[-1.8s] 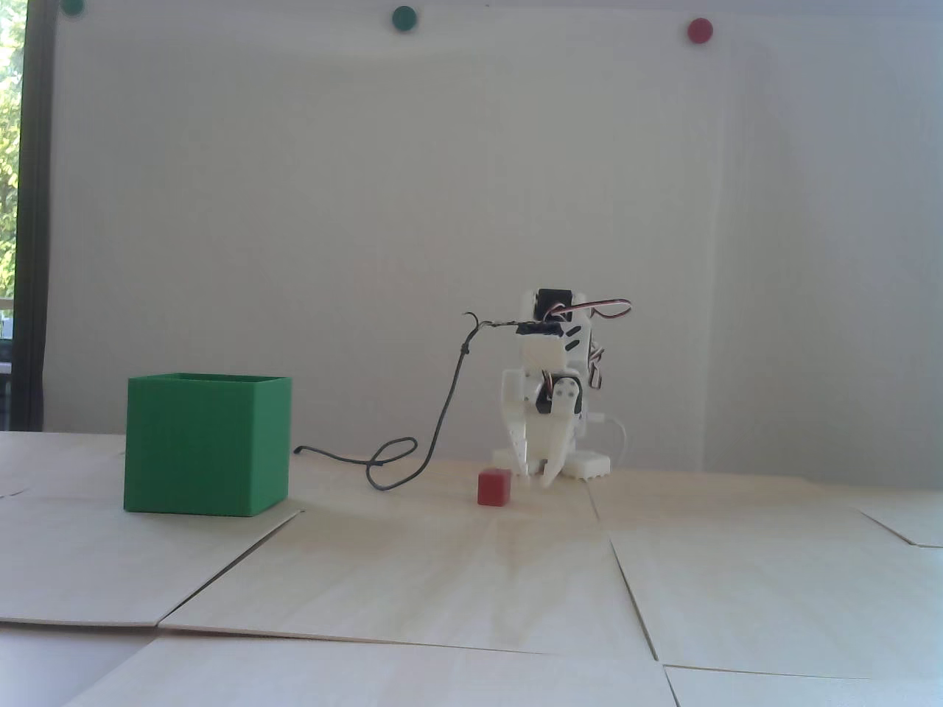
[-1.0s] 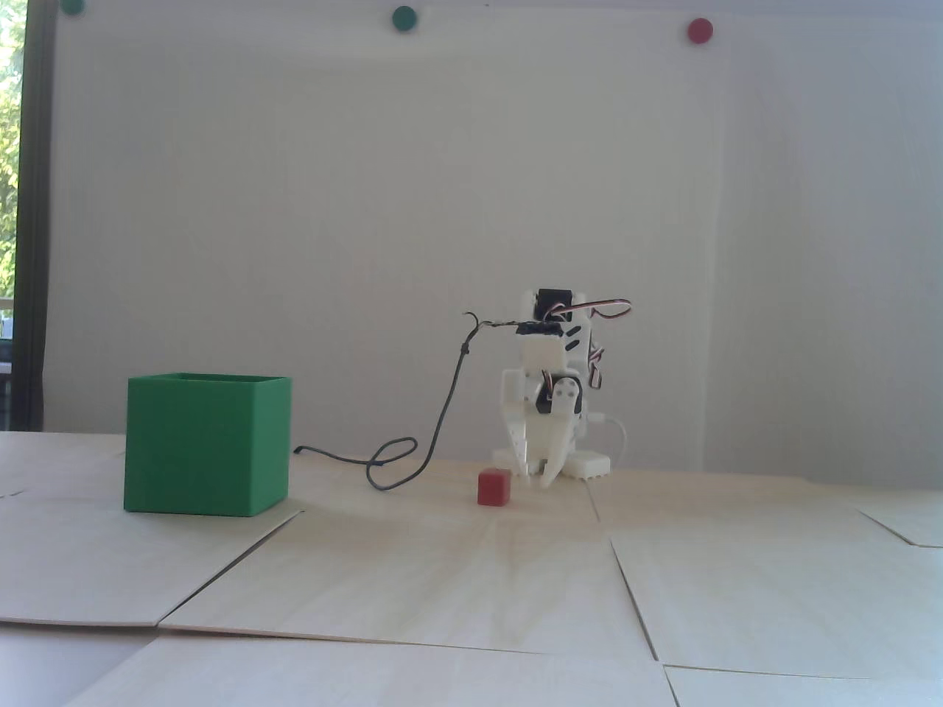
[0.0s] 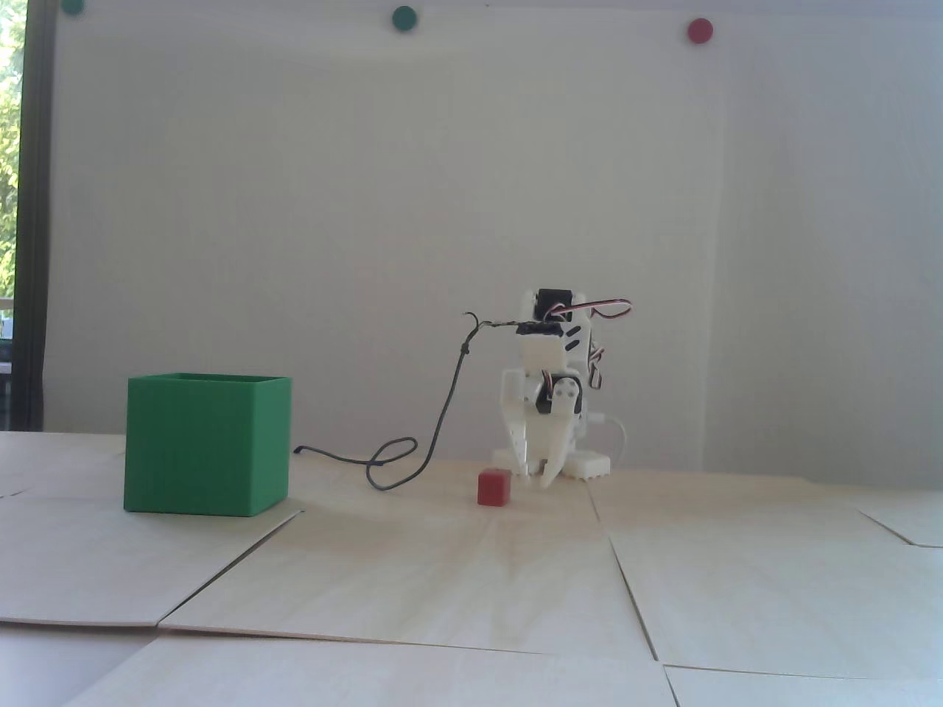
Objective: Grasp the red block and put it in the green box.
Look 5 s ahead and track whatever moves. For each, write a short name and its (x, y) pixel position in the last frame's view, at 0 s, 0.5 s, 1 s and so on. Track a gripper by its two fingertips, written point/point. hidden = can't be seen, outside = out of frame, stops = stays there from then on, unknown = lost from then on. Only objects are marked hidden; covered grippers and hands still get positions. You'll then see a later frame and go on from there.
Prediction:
gripper: (531, 478)/(532, 478) (531, 478)/(532, 478) (532, 440)/(541, 441) (544, 406)/(554, 405) (538, 398)/(549, 398) (511, 410)/(522, 410) (479, 436)/(494, 438) (474, 467)/(510, 473) (477, 492)/(512, 499) stops

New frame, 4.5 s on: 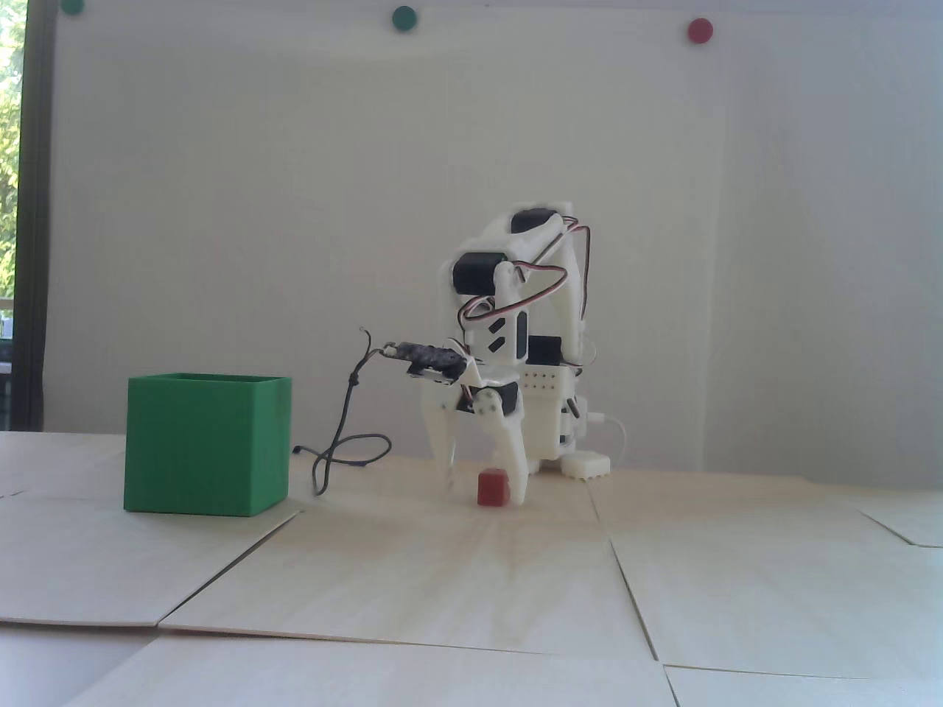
red block: (494, 488) (493, 488) (493, 488) (492, 488) (492, 488) (491, 488) (479, 461) (442, 390) (374, 327) (289, 296) (237, 261)
gripper: (476, 495)/(514, 501) (478, 496)/(507, 501) (485, 482)/(510, 487) (492, 486)/(517, 490) (484, 490)/(510, 493) (482, 490)/(501, 492) (477, 486)/(485, 487) (431, 383)/(438, 384) (358, 317)/(364, 318) (268, 288)/(273, 289) (224, 244)/(229, 243)

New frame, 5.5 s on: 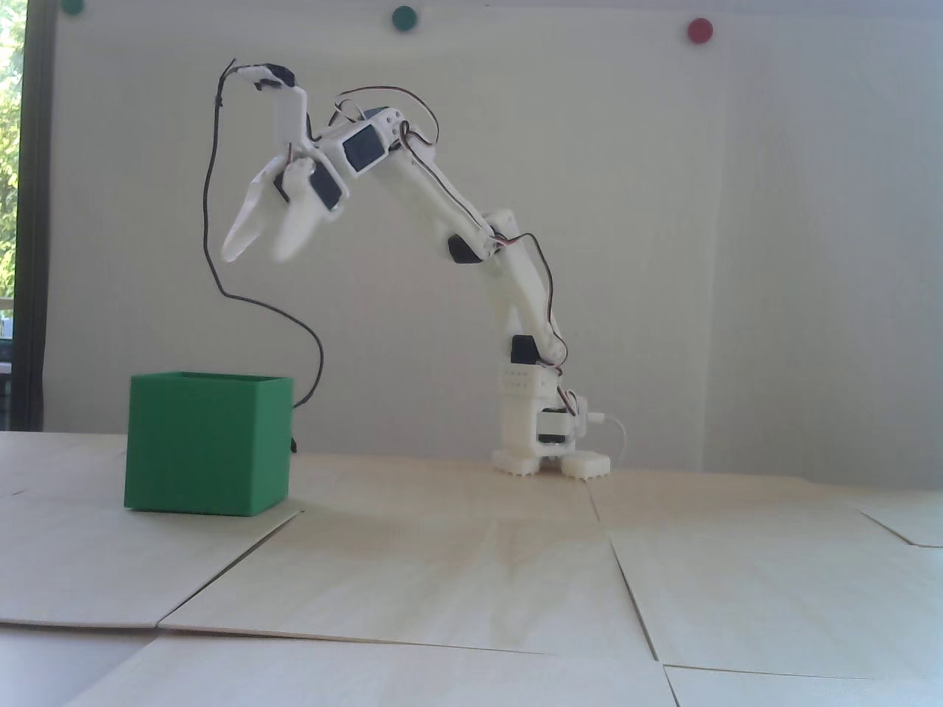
gripper: (225, 247)/(254, 249) (245, 257)/(303, 261) (249, 260)/(303, 257) (274, 274)/(281, 273) (362, 246)/(369, 245) (492, 315)/(499, 316) (503, 413)/(503, 413) (525, 450)/(525, 450) (531, 490)/(532, 490) stops

